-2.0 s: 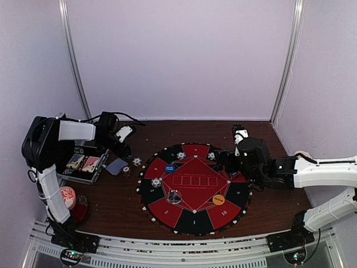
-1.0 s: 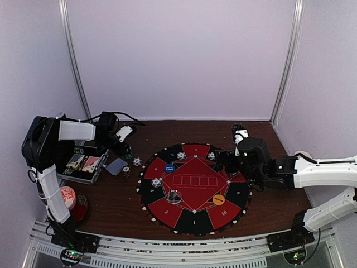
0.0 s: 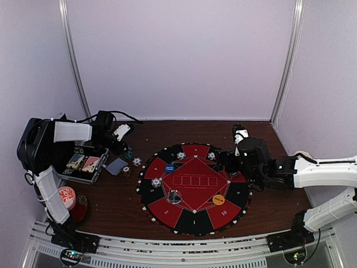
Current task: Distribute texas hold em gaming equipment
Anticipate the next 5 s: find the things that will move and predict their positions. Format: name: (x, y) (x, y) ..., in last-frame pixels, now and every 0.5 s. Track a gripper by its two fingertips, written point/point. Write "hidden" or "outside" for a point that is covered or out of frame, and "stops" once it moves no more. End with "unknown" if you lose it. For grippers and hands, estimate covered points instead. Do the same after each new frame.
green and blue poker chip stack: (128, 151) (128, 151) (128, 151) (128, 151) (127, 151) (126, 147) (136, 160) (143, 174) (144, 180) (145, 184) (144, 185)
left gripper: (121, 154)/(128, 147) (124, 156)/(131, 150) (125, 156)/(133, 150) (125, 156)/(132, 150) (124, 155)/(131, 150) (123, 152)/(130, 146) (132, 165)/(140, 159) (139, 179)/(147, 173) (140, 185)/(148, 180) (140, 188)/(149, 183) (137, 183)/(146, 177)

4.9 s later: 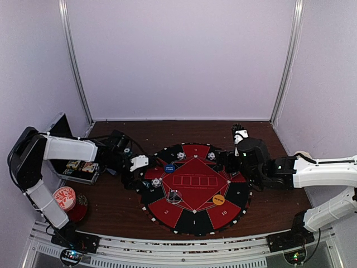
green and blue poker chip stack: (128, 153) (128, 153) (128, 153) (128, 153) (128, 153) (128, 153) (128, 153) (128, 151) (130, 145) (151, 140) (166, 140)
left gripper: (139, 189)/(148, 182) (129, 161)/(137, 155) (127, 157)/(134, 151) (126, 157)/(133, 151) (125, 157)/(132, 151) (124, 157)/(131, 151) (124, 157)/(131, 150) (124, 155)/(131, 149) (127, 149)/(134, 144) (148, 144)/(155, 139) (163, 144)/(171, 139)

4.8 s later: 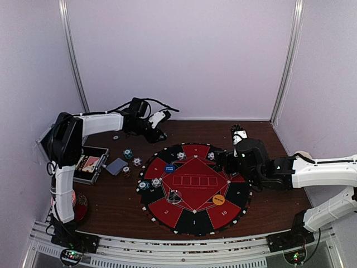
green and blue poker chip stack: (162, 137) (170, 143) (175, 148) stops
left gripper: (159, 141)/(167, 136) (167, 148)/(175, 143) (172, 152)/(180, 147) (171, 146)/(180, 140) (170, 136)/(179, 130) (159, 137)/(169, 131) (142, 146)/(152, 140) (131, 152)/(140, 147) (129, 153)/(139, 147) stops

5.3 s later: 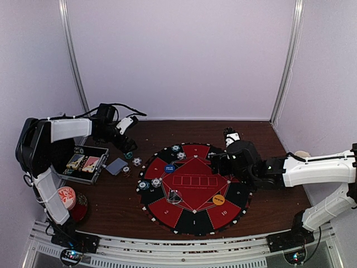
left gripper: (127, 153)/(137, 147) (127, 153)/(137, 148) (127, 154)/(138, 148) (128, 155)/(138, 149) (128, 156)/(139, 149) (127, 155)/(138, 148) (124, 153)/(135, 146) (123, 152)/(133, 146) (123, 156)/(133, 150) (123, 156)/(131, 151) (120, 148)/(128, 144)

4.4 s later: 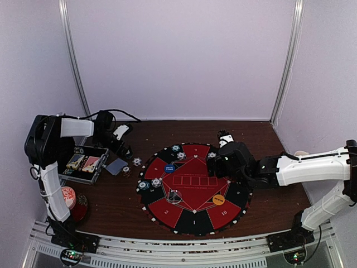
left gripper: (124, 158)/(132, 153) (121, 149)/(129, 145) (118, 141)/(125, 138) (115, 140)/(123, 137) (113, 140)/(121, 138) (113, 140)/(120, 138) (113, 140)/(119, 138) (112, 141)/(119, 139) stops

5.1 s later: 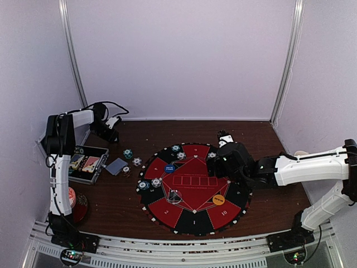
single green poker chip: (116, 140) (117, 140) (119, 141) (121, 146) (122, 147) (122, 147) (123, 147) (123, 146) (123, 146) (125, 149) (127, 151)
left gripper: (112, 143)/(119, 141) (114, 144)/(120, 142) (115, 145)/(122, 142) (117, 149)/(125, 146) stops

